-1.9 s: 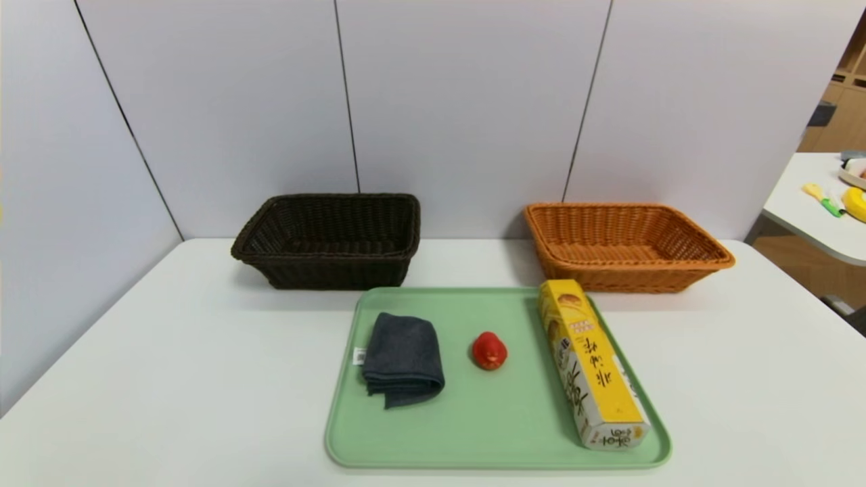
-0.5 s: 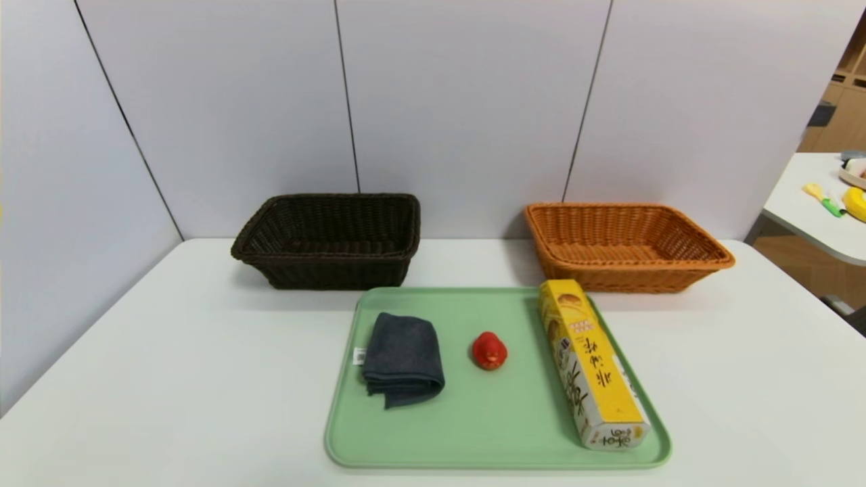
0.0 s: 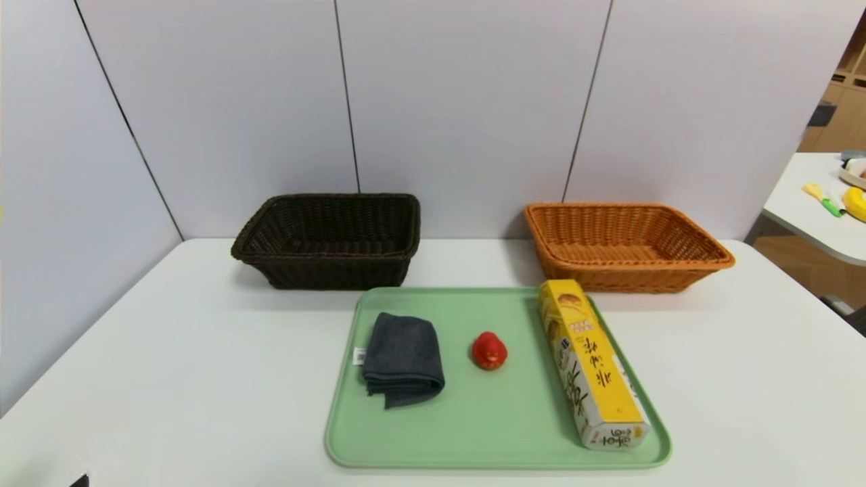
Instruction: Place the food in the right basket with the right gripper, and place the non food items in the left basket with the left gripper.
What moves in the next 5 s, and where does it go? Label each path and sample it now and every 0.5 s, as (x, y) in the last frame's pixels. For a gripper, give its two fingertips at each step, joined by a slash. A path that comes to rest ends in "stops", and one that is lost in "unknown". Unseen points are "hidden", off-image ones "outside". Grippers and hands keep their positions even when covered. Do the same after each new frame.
robot's left gripper: outside/(82, 474) (115, 346)/(181, 405) (278, 318)/(326, 375) (337, 330)/(403, 363) (357, 326)/(426, 339) (357, 333)/(427, 336) (368, 341)/(437, 341) (367, 350)/(434, 352) (363, 350)/(429, 352) (373, 351)/(421, 353) (393, 350)/(407, 350)

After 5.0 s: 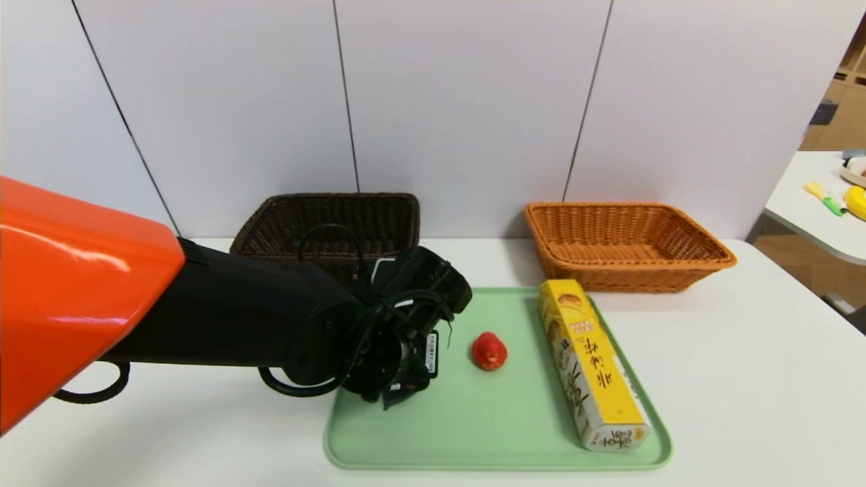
dark gray folded cloth: (403, 358) (385, 306) (358, 242) (336, 198) (338, 219) (342, 231) (342, 234) (342, 234) (342, 234) hidden (342, 234)
robot's left gripper: (393, 350)/(407, 350) (389, 315)/(404, 316) (357, 222)/(372, 222) (338, 176)/(351, 177) (335, 205)/(346, 206) (330, 219)/(357, 222) (318, 219)/(360, 225) (310, 206)/(361, 214) (346, 208)/(405, 224) (404, 241)/(472, 269) (437, 295)/(506, 326)

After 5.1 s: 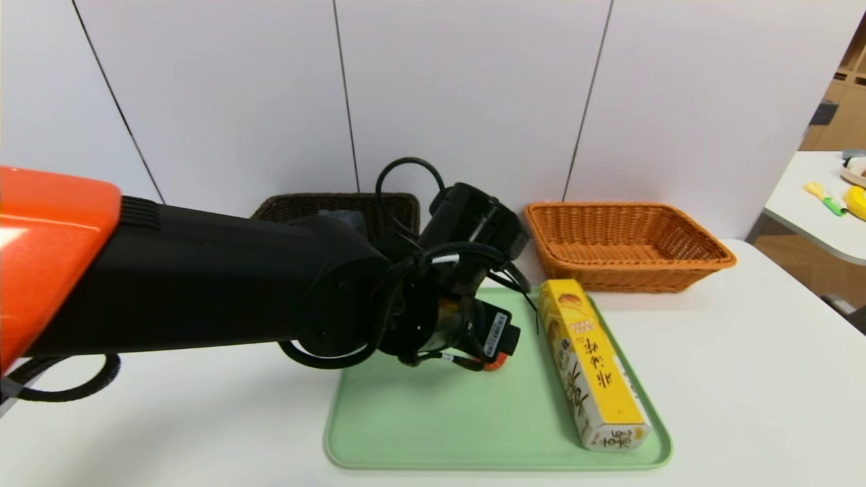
robot's left gripper: (439, 301)/(508, 330) (426, 309)/(494, 323) (442, 315)/(508, 329) (446, 327)/(512, 344) (447, 333)/(511, 350) (450, 335)/(509, 351) (466, 340)/(493, 347) (462, 334)/(488, 341) (429, 284)/(455, 287) (365, 224)/(389, 228) (328, 217)/(348, 222)

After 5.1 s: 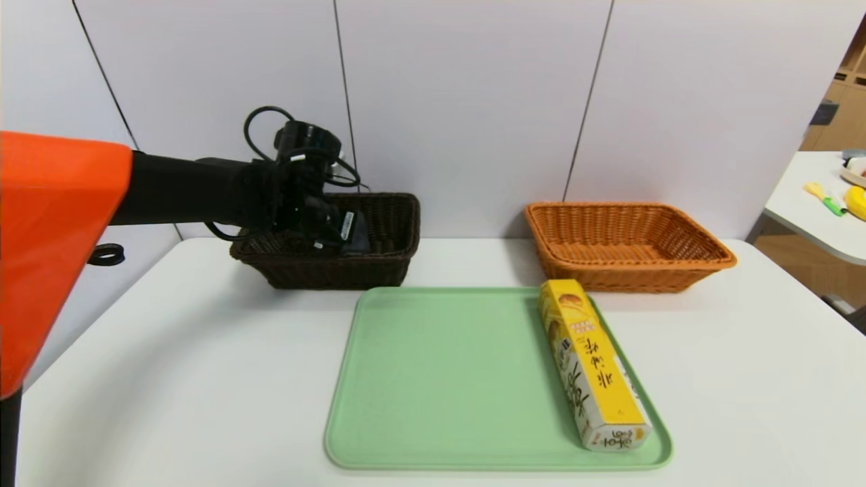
robot's left gripper: (325, 223)/(345, 227) (323, 233)/(346, 238) (312, 226)/(353, 234) (272, 194)/(330, 205) (174, 212)/(254, 232) (91, 274)/(169, 309) outside/(75, 385) outside outside outside outside

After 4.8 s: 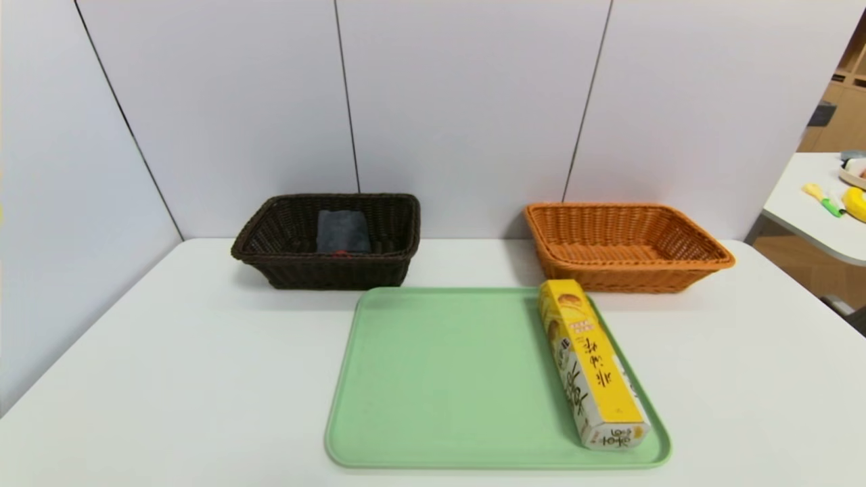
robot's right gripper: outside outside outside outside outside (784, 343)/(859, 320) (633, 310)/(701, 300) (590, 318)/(666, 328) (576, 334)/(658, 350) (566, 348)/(646, 357) (554, 358)/(631, 361)

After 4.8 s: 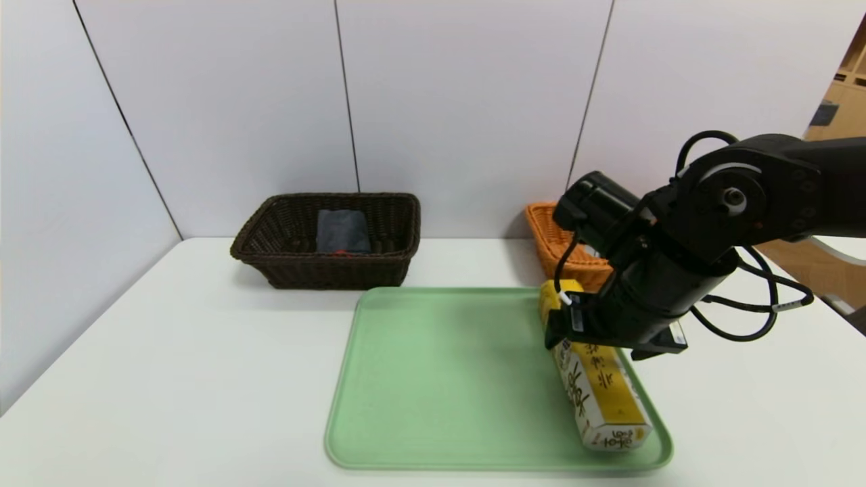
yellow and white snack box: (593, 365) (593, 365) (591, 365) (589, 365) (586, 359) (586, 354) (591, 355) (601, 360) (618, 368) (640, 361) (664, 307)
robot's right gripper: (556, 352)/(635, 358) (551, 364)/(626, 366) (563, 367)/(613, 368) (570, 367)/(606, 368) (566, 360)/(602, 361) (565, 353)/(600, 356) (569, 351)/(605, 354) (577, 357)/(615, 359) (591, 370)/(630, 372) (612, 361)/(654, 362) (637, 304)/(677, 308)

